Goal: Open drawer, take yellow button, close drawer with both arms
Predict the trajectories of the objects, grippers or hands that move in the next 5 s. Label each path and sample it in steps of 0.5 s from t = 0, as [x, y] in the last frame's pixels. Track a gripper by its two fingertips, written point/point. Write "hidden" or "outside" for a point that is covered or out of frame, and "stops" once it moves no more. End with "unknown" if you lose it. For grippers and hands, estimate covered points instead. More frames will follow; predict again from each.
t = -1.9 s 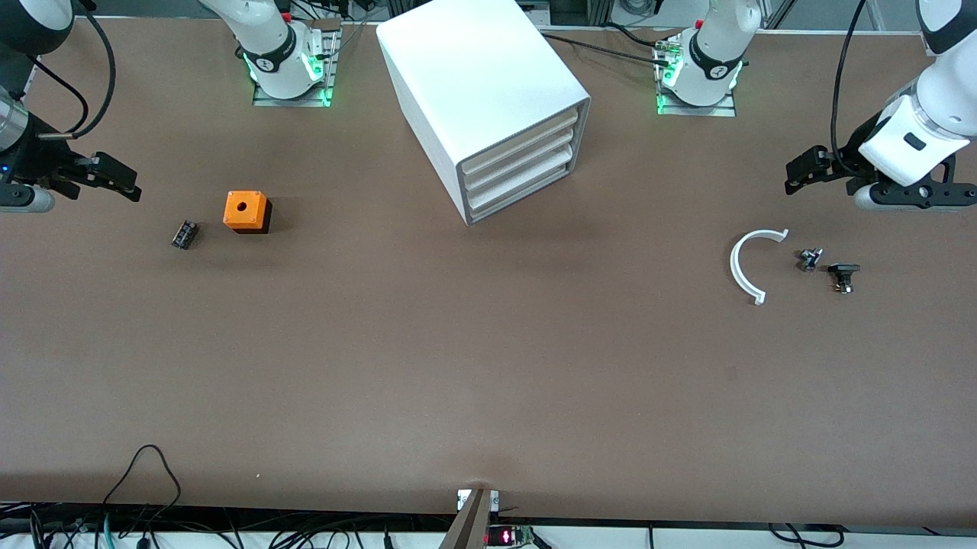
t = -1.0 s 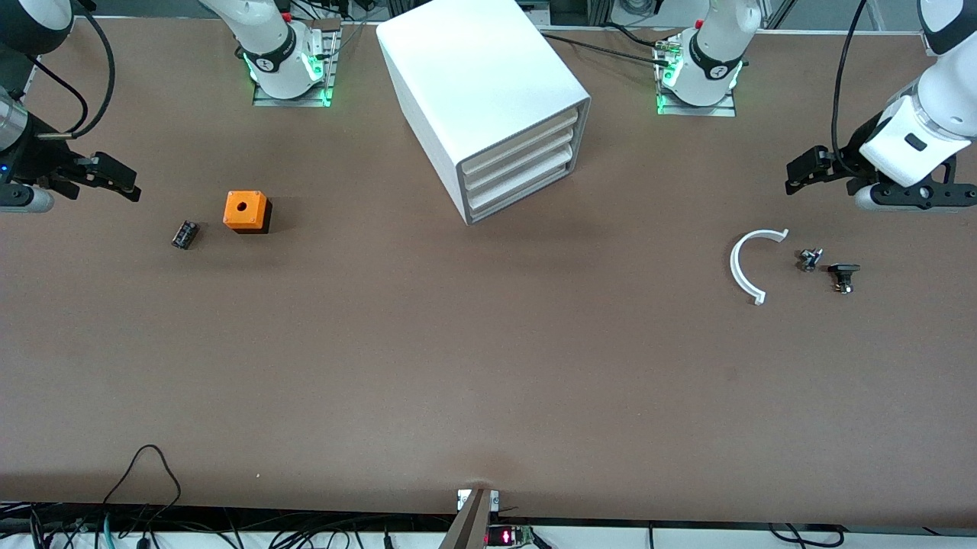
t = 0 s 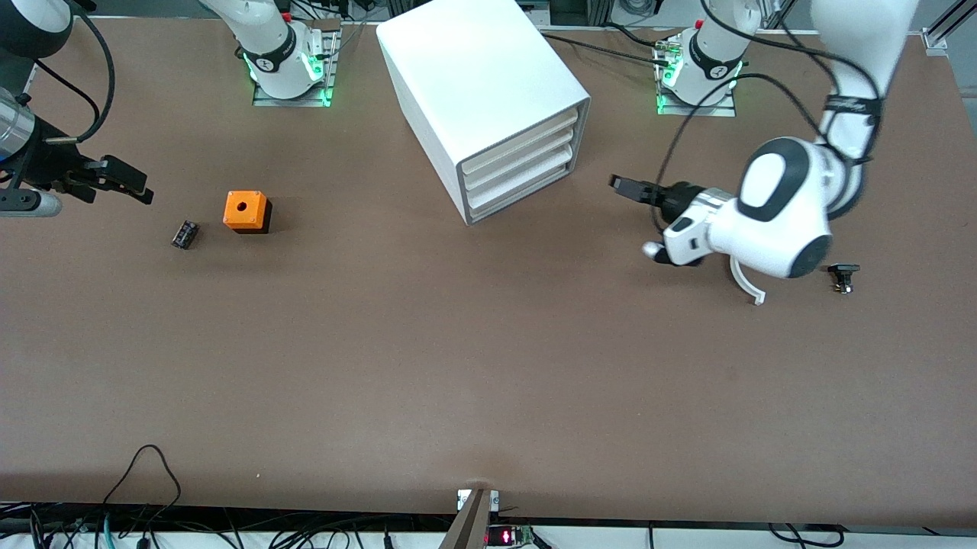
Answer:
white drawer: [521, 140] [521, 140] [521, 140] [525, 146] [536, 163] [547, 177] stops
robot's left gripper: [612, 179]/[644, 186] [540, 140]/[567, 148] [529, 126]/[552, 134] [549, 149]/[559, 152] [582, 194]/[590, 196] [667, 244]/[697, 250] [781, 199]/[833, 207] [796, 193]/[855, 193] stops
robot's right gripper: [95, 198]/[148, 199] [152, 220]/[207, 213] [222, 253]/[277, 238] [303, 270]/[354, 247] [375, 270]/[420, 237] [493, 241]/[520, 201] [521, 226]/[533, 184] [521, 204]/[526, 162] [529, 188]/[531, 146] [528, 196]/[529, 154] [526, 198]/[528, 156]

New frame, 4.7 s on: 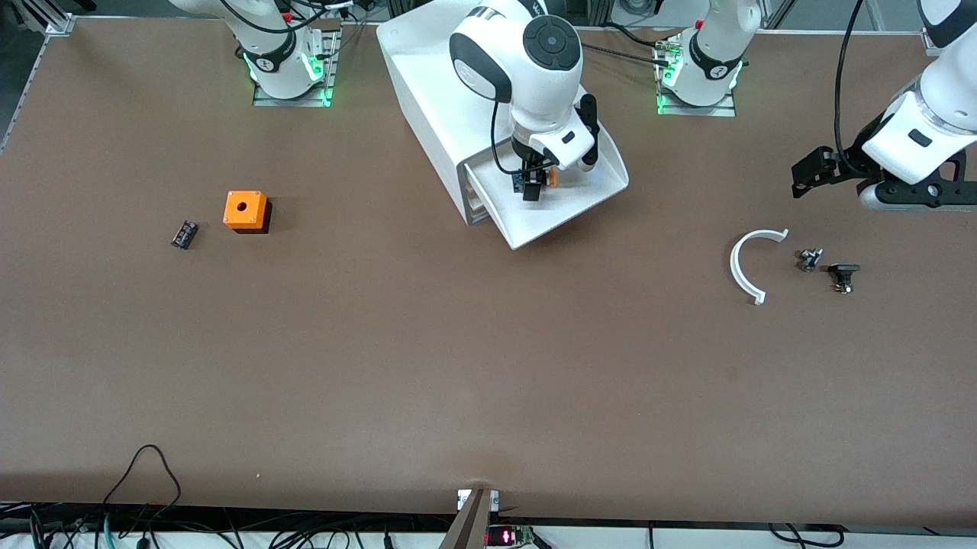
white drawer: [547, 177] [547, 177] [547, 177] [547, 177] [547, 177] [547, 177] [543, 174] [536, 167] [528, 158] [522, 143] [521, 140]
yellow push button: [540, 178] hidden hidden [539, 197] [542, 188] [521, 194] [502, 201] hidden hidden [227, 299] [227, 299]
robot's left gripper: [796, 193]/[855, 194] [795, 193]/[854, 194] [794, 193]/[854, 194] [795, 193]/[855, 193] [795, 192]/[855, 192] [794, 199]/[854, 200] [705, 257]/[754, 250] [594, 261]/[632, 247] [527, 189]/[566, 178] [520, 173]/[557, 158] [649, 253]/[690, 241]
robot's right gripper: [527, 196]/[528, 154] [527, 202]/[529, 161] [527, 218]/[530, 180] [531, 210]/[532, 188] [533, 203]/[534, 186] [531, 186]/[535, 167] [422, 252]/[438, 237] [283, 296]/[303, 289] [225, 308]/[245, 304] [222, 302]/[240, 296] [206, 295]/[238, 287]

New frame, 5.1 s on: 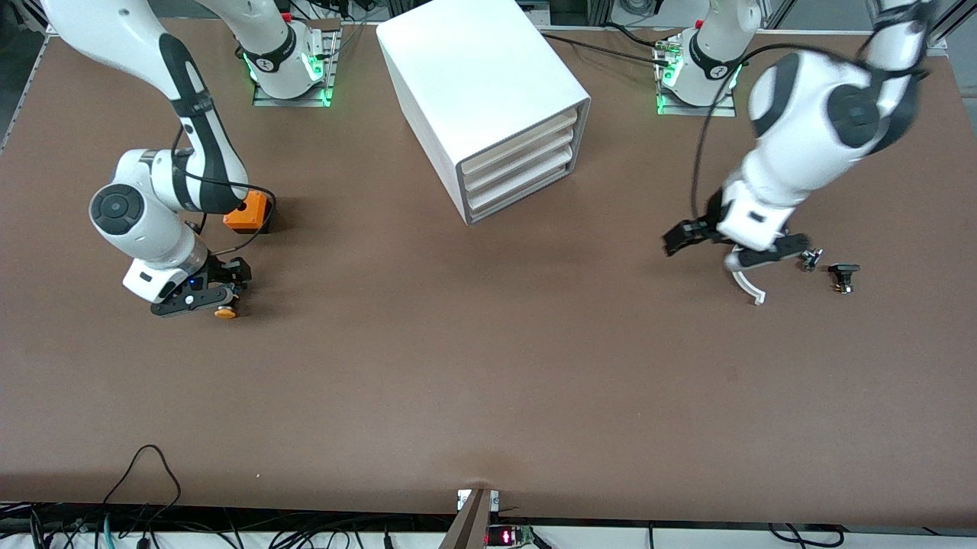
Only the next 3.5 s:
robot's left gripper: [668, 251]/[710, 239] [792, 196]/[847, 183] [784, 196]/[840, 184] stops
robot's right gripper: [204, 293]/[240, 285] [178, 287]/[226, 279] [162, 258]/[215, 259] [71, 225]/[126, 233] [68, 217]/[123, 222] [67, 205]/[123, 209] stops

